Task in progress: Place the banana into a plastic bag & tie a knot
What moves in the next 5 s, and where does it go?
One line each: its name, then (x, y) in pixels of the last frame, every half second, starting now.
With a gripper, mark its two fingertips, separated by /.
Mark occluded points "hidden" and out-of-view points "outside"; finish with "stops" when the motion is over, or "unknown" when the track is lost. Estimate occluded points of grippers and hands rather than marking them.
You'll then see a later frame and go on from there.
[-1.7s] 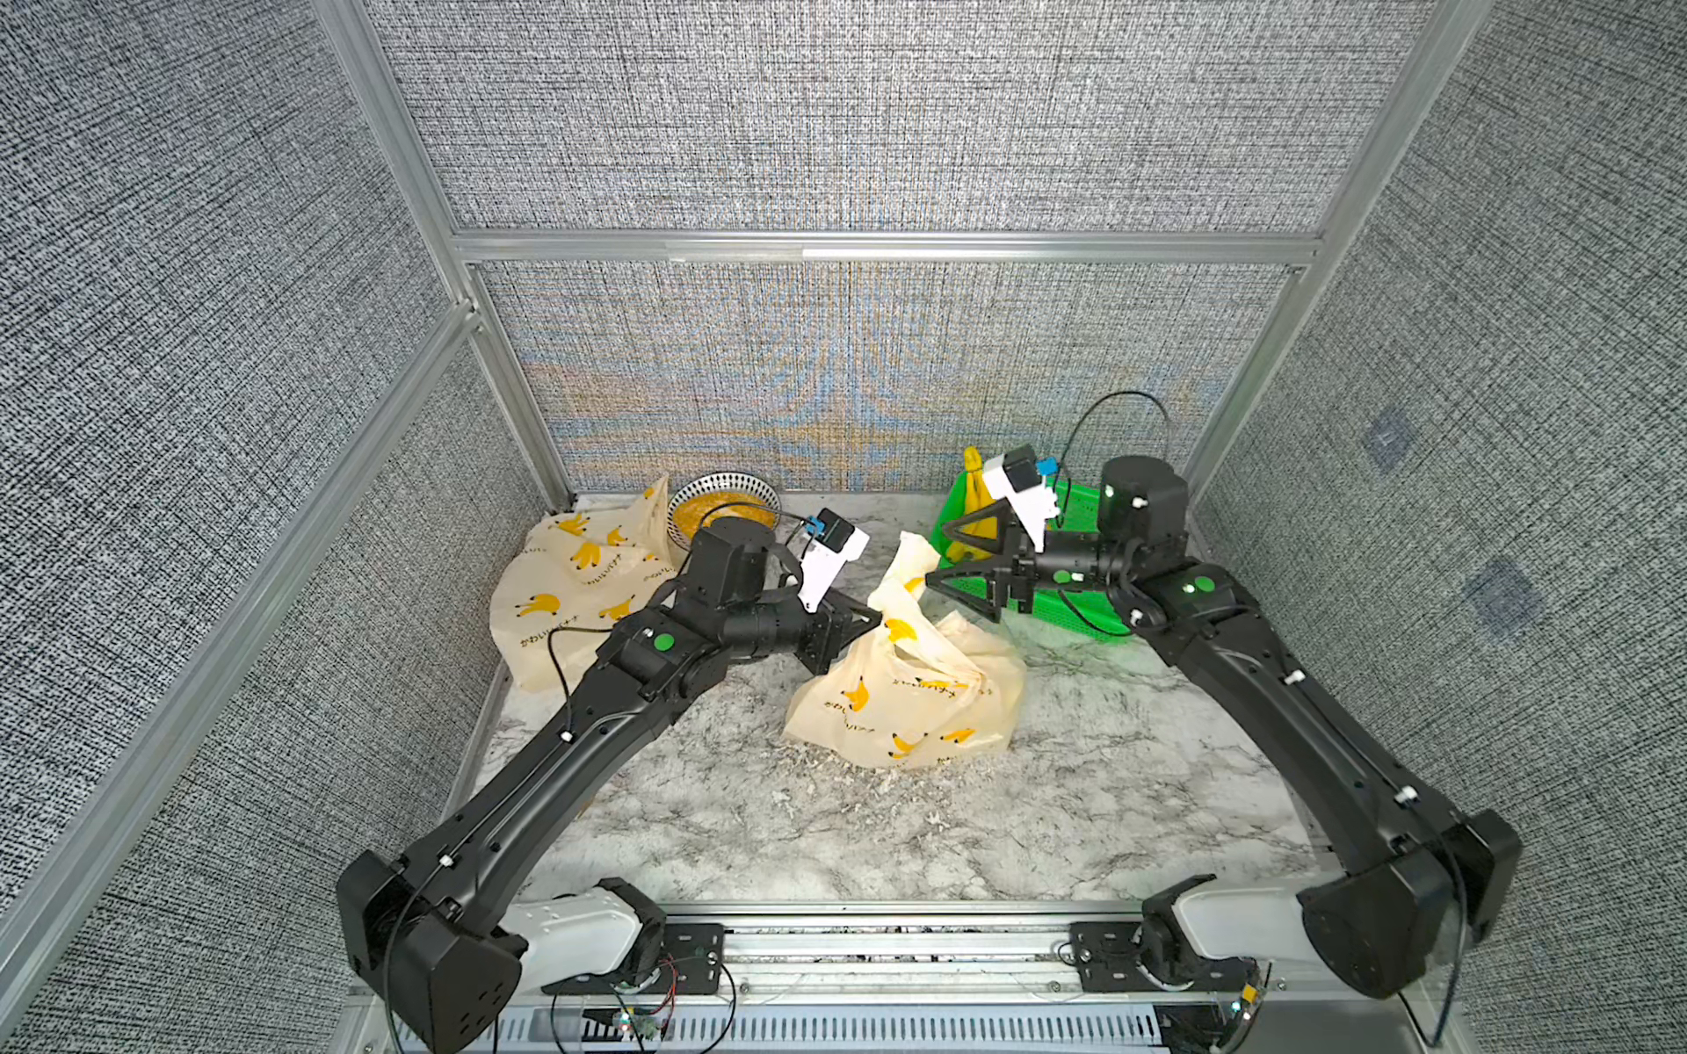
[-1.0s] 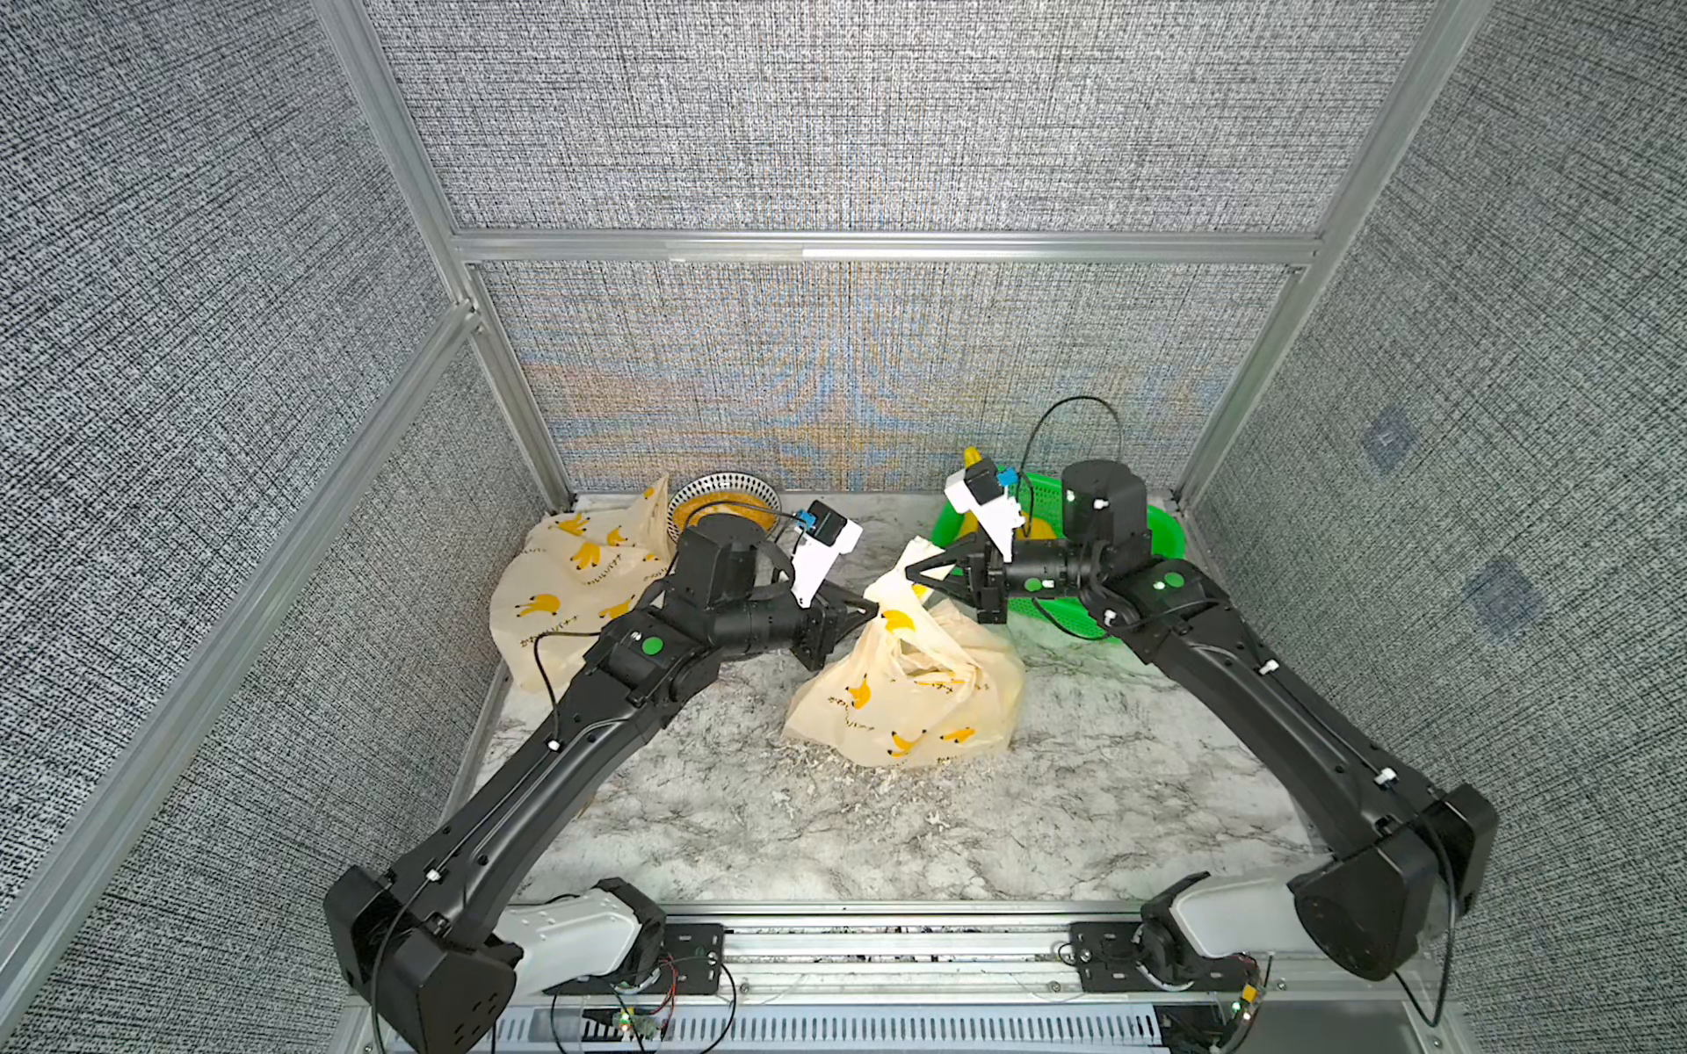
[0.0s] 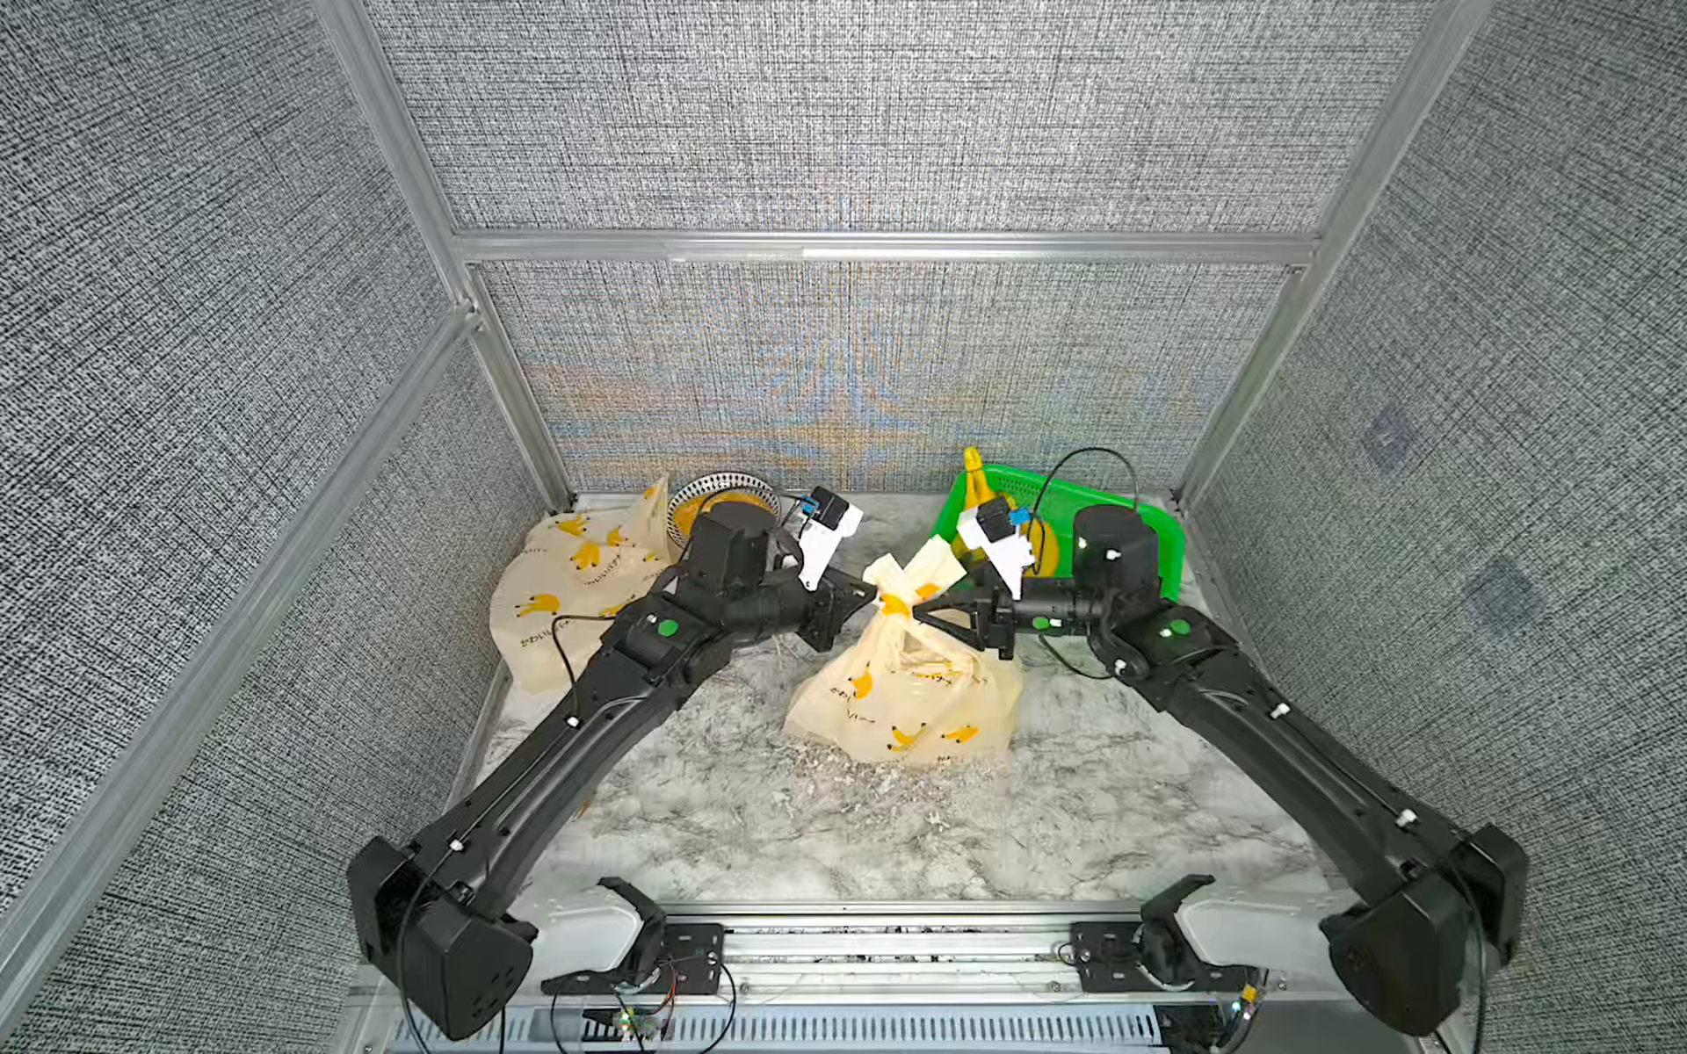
robot's left gripper: (874, 591)/(874, 591) (863, 591)/(878, 600) (856, 592)/(893, 617) (889, 582)/(907, 598) (889, 575)/(910, 592) (893, 589)/(899, 594) (907, 593)/(908, 593) (907, 601)/(915, 609) (900, 596)/(901, 597) stops
robot's right gripper: (913, 610)/(918, 594) (907, 599)/(907, 598) (906, 598)/(906, 598) (908, 574)/(908, 574) (906, 581)/(906, 581) (905, 593)/(905, 593) (915, 569)/(935, 529) (930, 554)/(930, 554) (920, 608)/(920, 608) (953, 600)/(993, 565) (954, 598)/(977, 551)

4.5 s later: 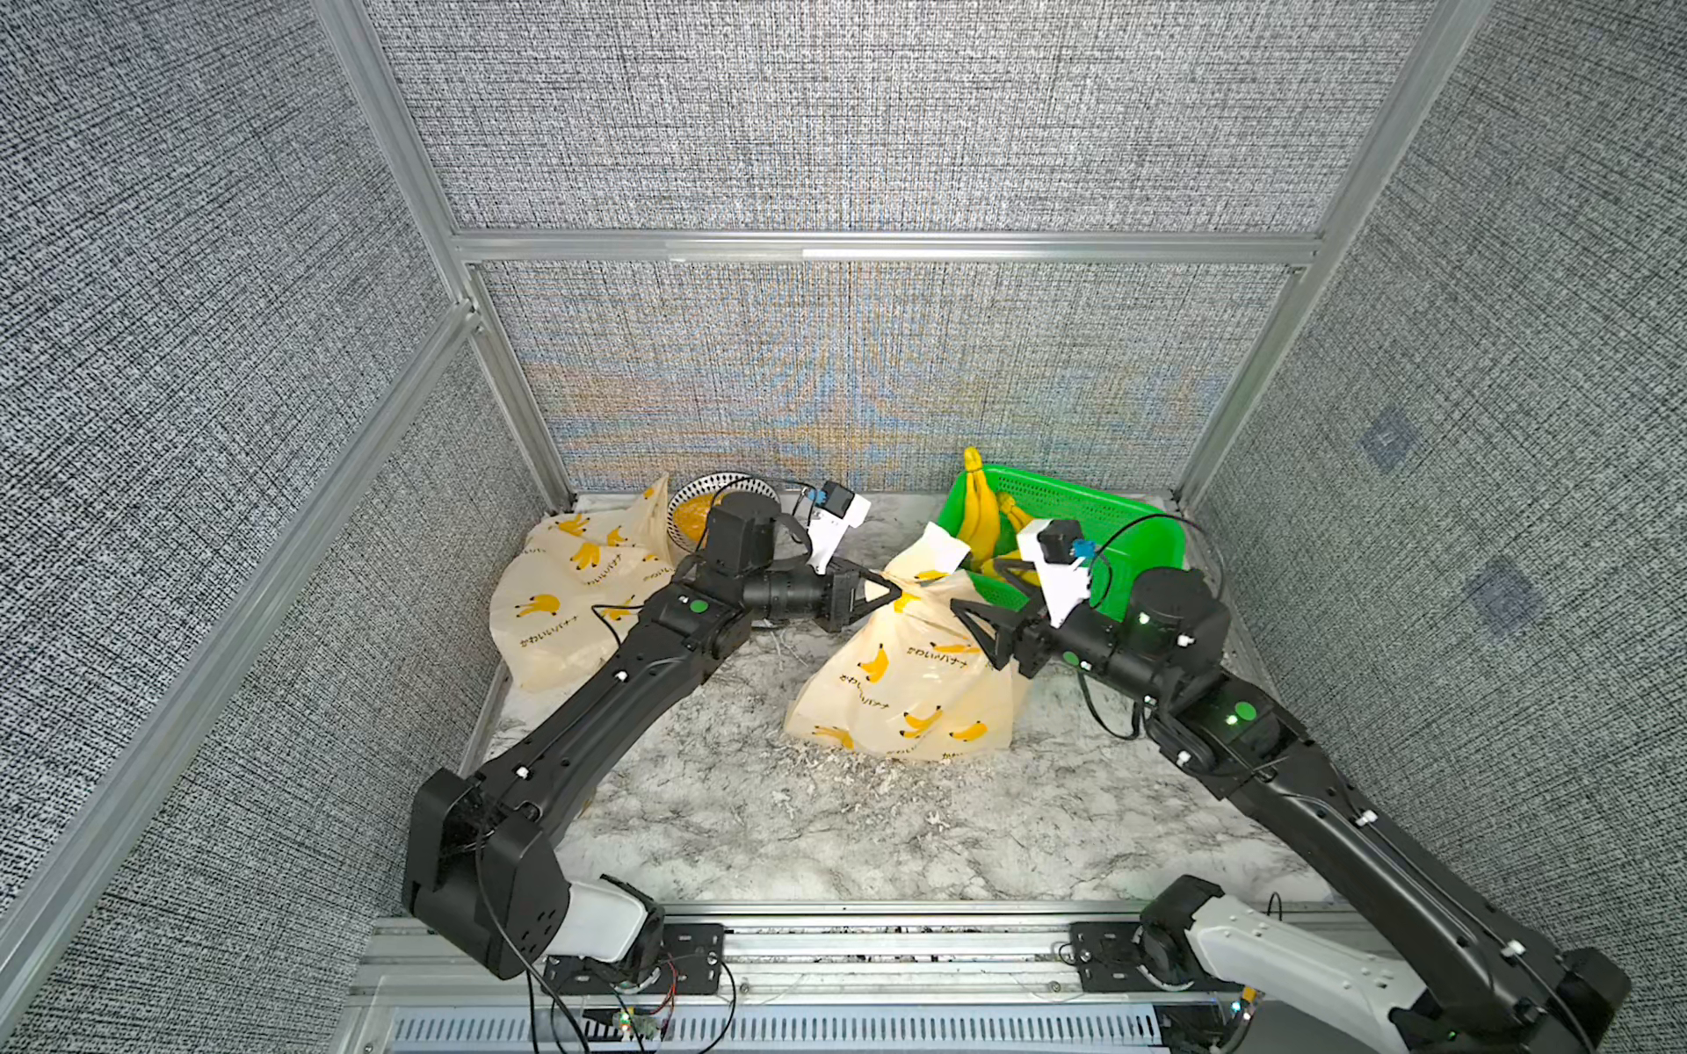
robot's left gripper: (900, 590)/(900, 590) (909, 594)/(909, 594) (898, 591)/(920, 610) (916, 586)/(949, 620) (925, 595)/(968, 637) (956, 592)/(990, 621) (970, 606)/(971, 606) (970, 609)/(970, 609) (957, 601)/(969, 611) (890, 604)/(945, 675) (921, 572)/(953, 645)
robot's right gripper: (953, 600)/(993, 565) (954, 598)/(977, 551) (949, 554)/(950, 554) (974, 584)/(974, 584) (974, 589)/(974, 588) (977, 609)/(977, 609) (985, 617)/(985, 617) (969, 638)/(986, 606) (964, 624)/(964, 623) stops

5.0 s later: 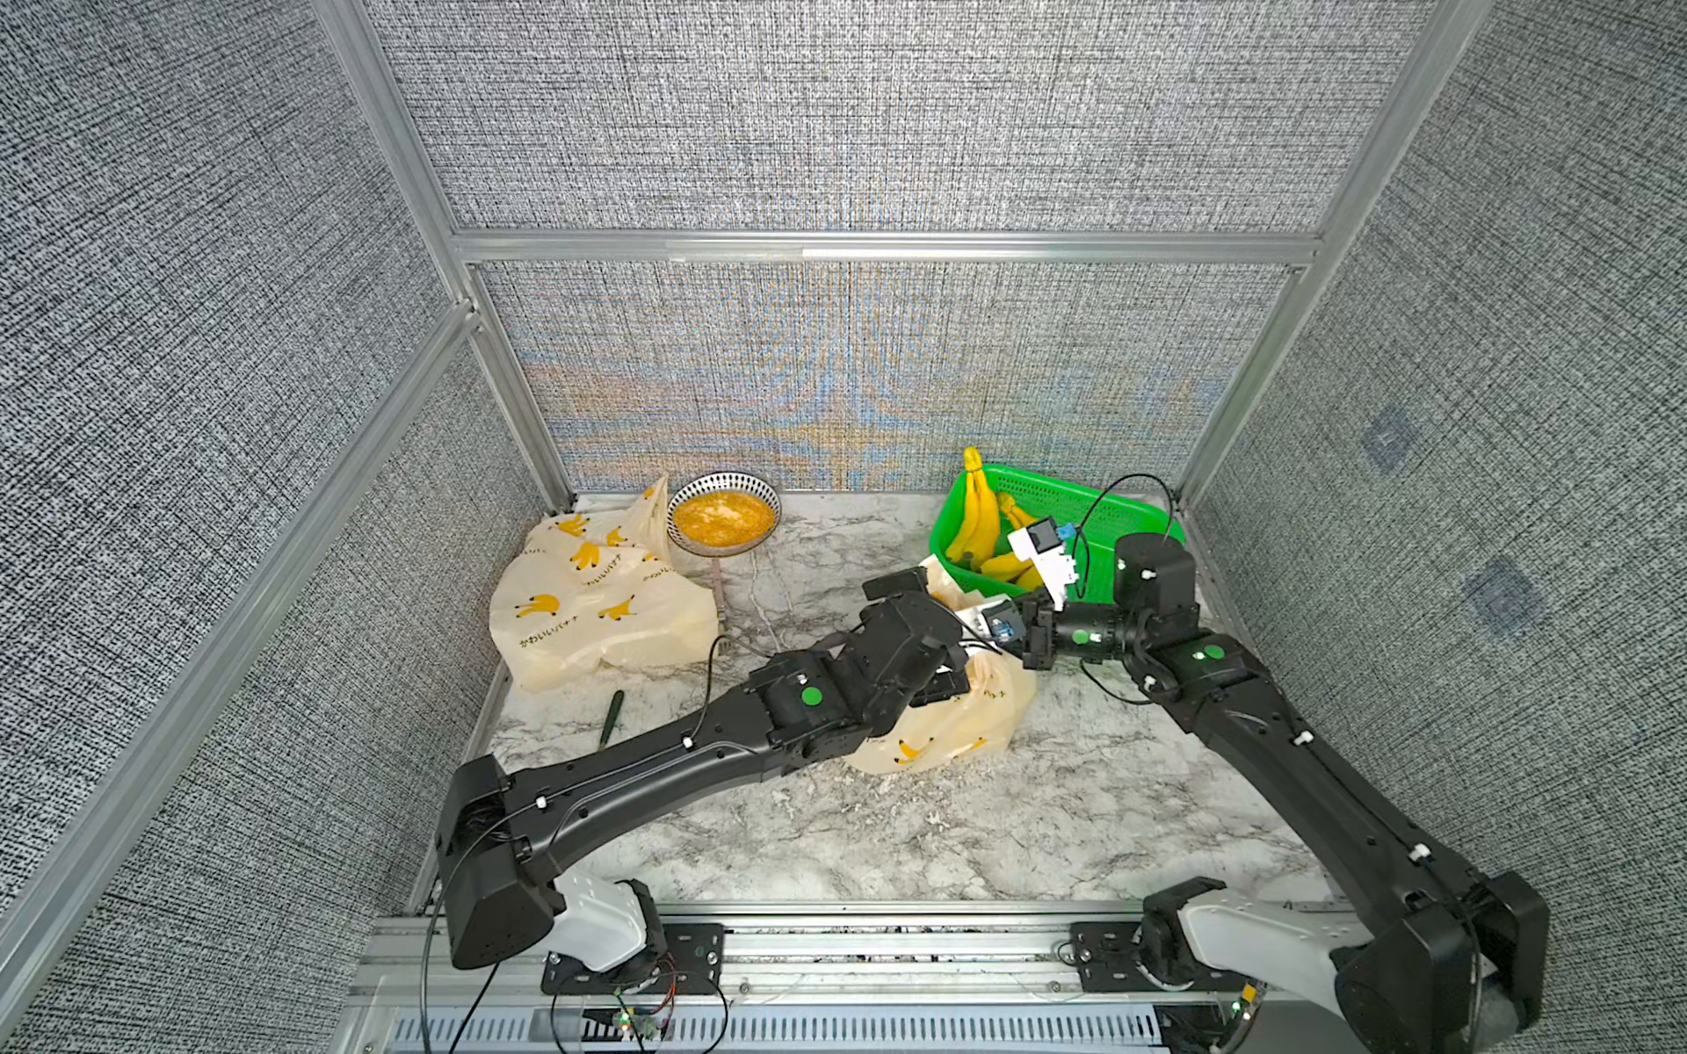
robot's left gripper: (921, 572)/(953, 645) (930, 595)/(950, 663) (941, 627)/(941, 628) (943, 659)/(943, 660) (950, 669)/(951, 670) (954, 667)/(954, 669) (951, 668)/(952, 669) (939, 639)/(958, 678) (894, 638)/(923, 683) (956, 664)/(963, 670) (911, 673)/(947, 693)
robot's right gripper: (961, 621)/(961, 621) (961, 621)/(961, 621) (959, 626)/(959, 626) (956, 645)/(956, 645) (958, 645)/(960, 634) (962, 668)/(956, 631) (948, 667)/(946, 657) (945, 651)/(944, 650) (945, 634)/(945, 634) stops

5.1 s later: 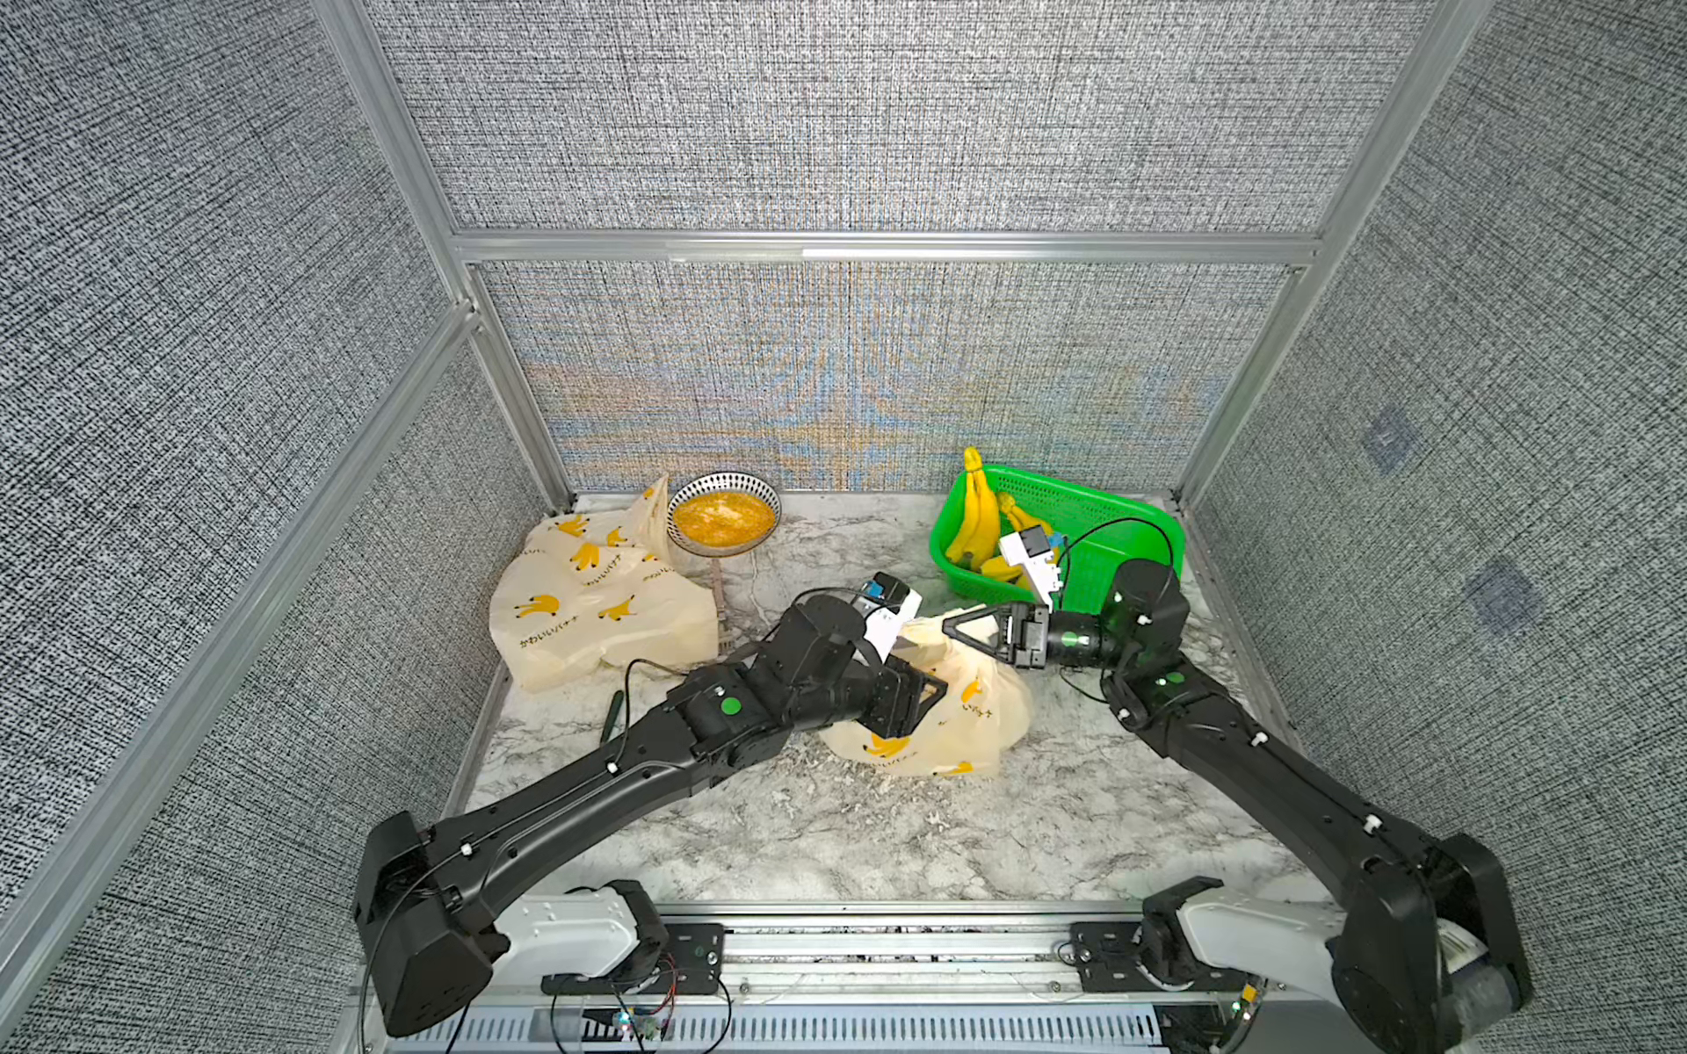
robot's left gripper: (907, 668)/(945, 688) (905, 650)/(935, 665) (900, 657)/(925, 673) (911, 650)/(926, 663) (915, 663)/(916, 664) stops
robot's right gripper: (943, 627)/(943, 627) (937, 637)/(936, 637) (932, 635)/(932, 635) (925, 637)/(925, 637) (924, 637)/(924, 637) (907, 653)/(907, 653) (911, 649)/(913, 648) (944, 645)/(948, 641) (964, 646)/(965, 643) stops

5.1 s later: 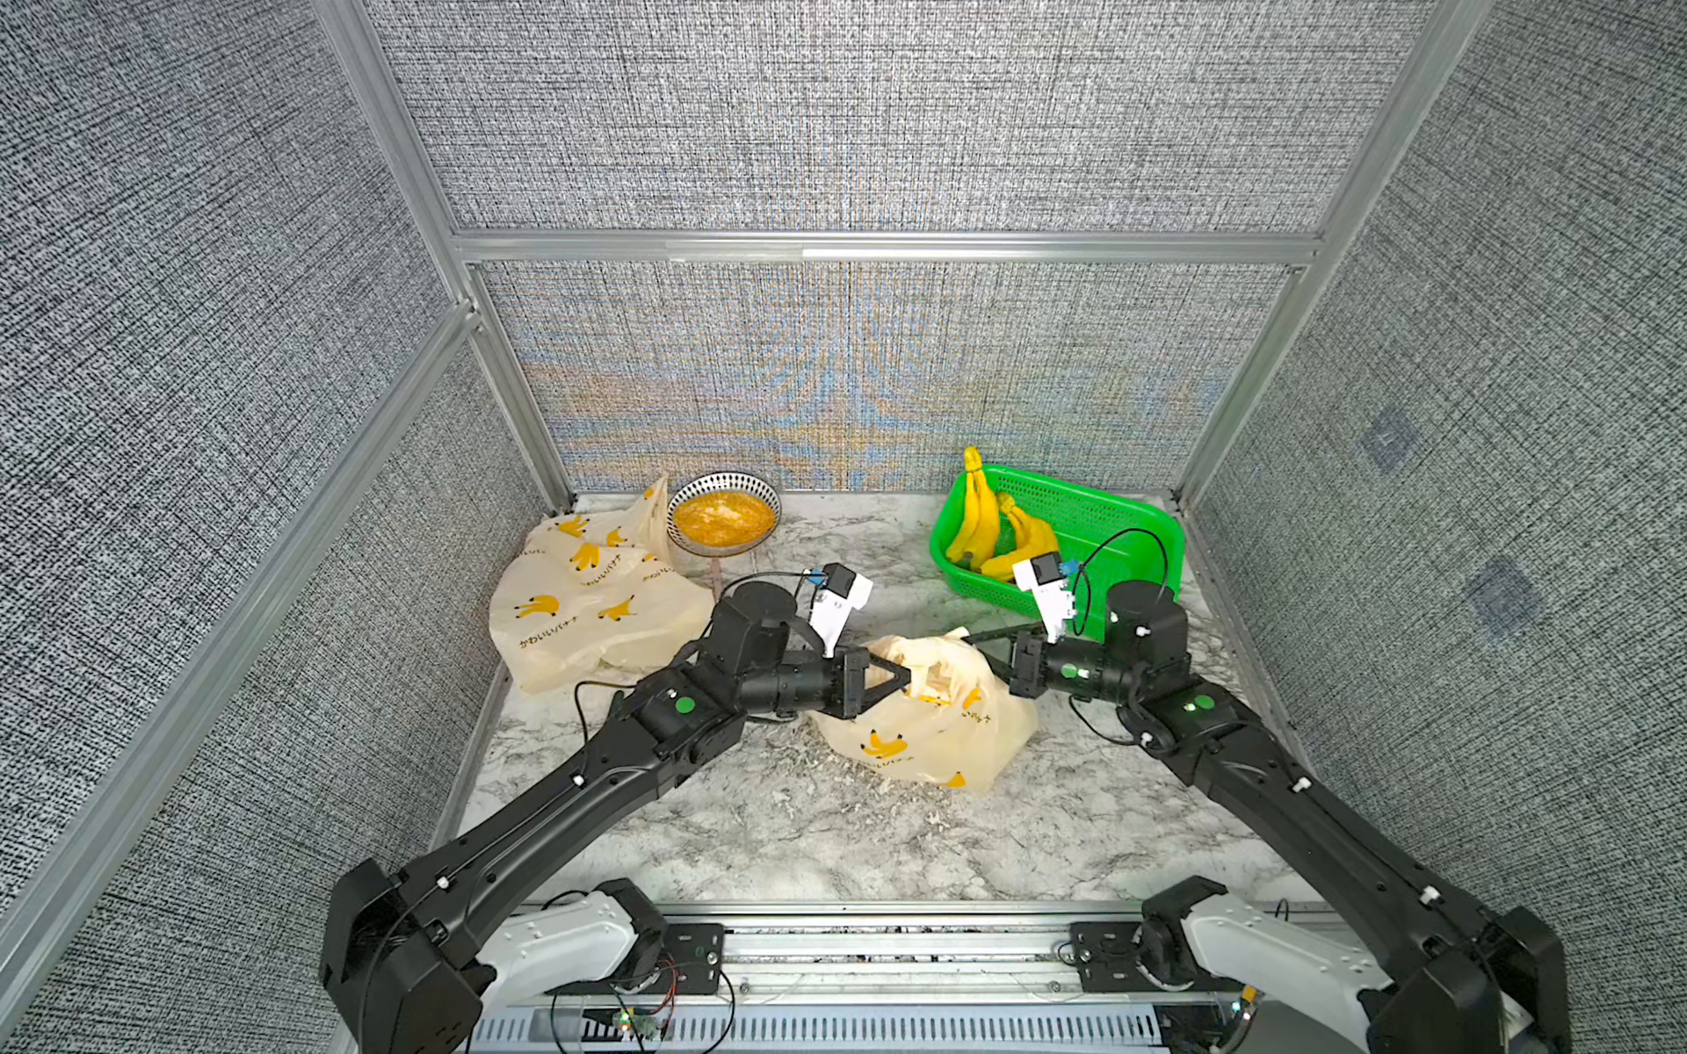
filled banana-print plastic bag: (928, 711) (922, 711) (920, 704) (935, 688) (938, 702) (938, 707) (937, 701) (899, 671) (777, 677) (860, 667) (904, 694)
robot's left gripper: (909, 676)/(909, 677) (901, 702)/(901, 702) (894, 711)/(894, 711) (865, 723)/(865, 723) (900, 719)/(928, 725) (930, 743)/(964, 744) (951, 727)/(952, 727) (868, 634)/(869, 634) (838, 594)/(839, 594) (862, 609)/(863, 609) (852, 680)/(853, 680)
robot's right gripper: (962, 642)/(962, 642) (974, 624)/(974, 624) (999, 595)/(999, 595) (1061, 566)/(1061, 566) (1025, 596)/(1025, 596) (1018, 598)/(1018, 598) (1016, 600)/(1016, 600) (1092, 545)/(1092, 545) (1041, 530)/(1051, 533) (963, 605)/(986, 608) (954, 631)/(974, 633)

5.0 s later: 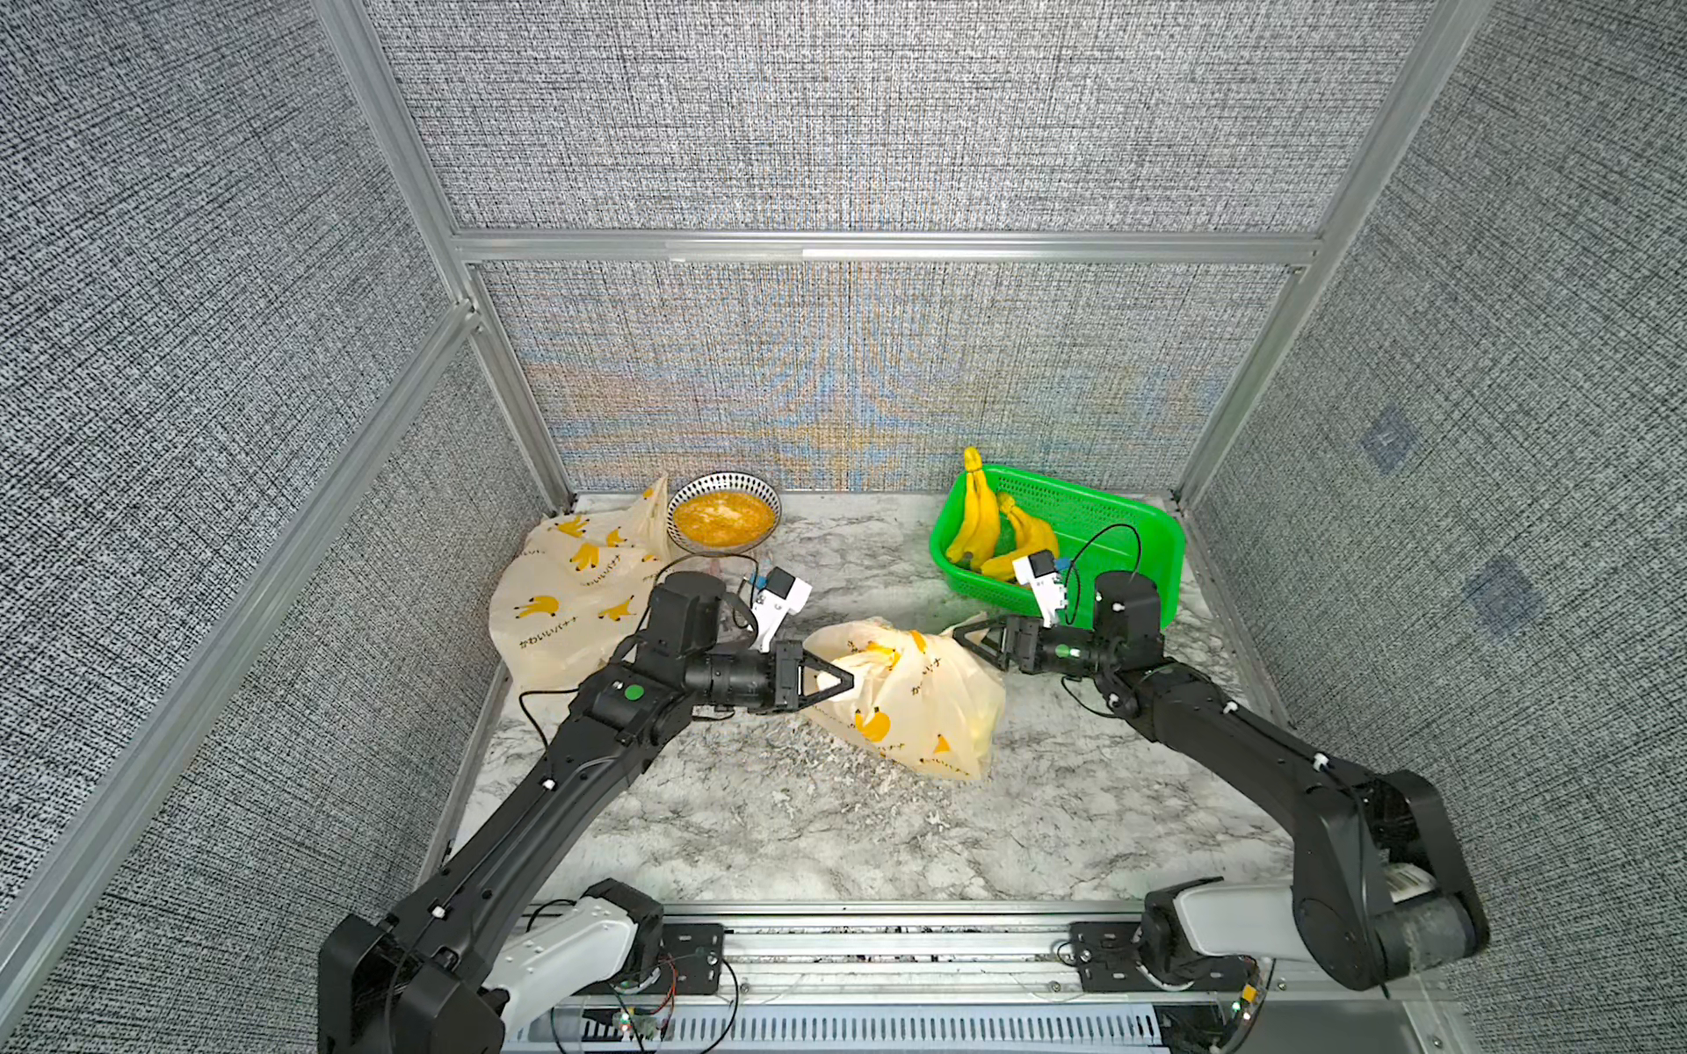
filled banana-print plastic bag: (907, 696) (907, 703) (911, 686) (893, 661) (883, 614) (874, 568) (865, 524) stops
empty banana-print plastic bag: (596, 598) (596, 598) (596, 598) (596, 598) (596, 598) (596, 598) (596, 598) (596, 600) (596, 616) (690, 584) (767, 574)
robot's left gripper: (852, 682)/(852, 682) (848, 685)/(848, 685) (828, 675)/(829, 675) (803, 597)/(803, 597) (799, 451)/(800, 451) (775, 509)/(820, 493) (598, 582)/(670, 561) (600, 537)/(662, 526) (636, 576)/(638, 576) (671, 545)/(673, 544) (800, 582)/(800, 582)
robot's right gripper: (954, 632)/(973, 633) (961, 629)/(961, 629) (1011, 632)/(1011, 632) (994, 586)/(994, 586) (964, 463)/(964, 463) (941, 496)/(967, 507) (957, 550)/(995, 554) (947, 622)/(984, 618) (946, 633)/(981, 627) (939, 602)/(970, 593) (924, 545)/(942, 521)

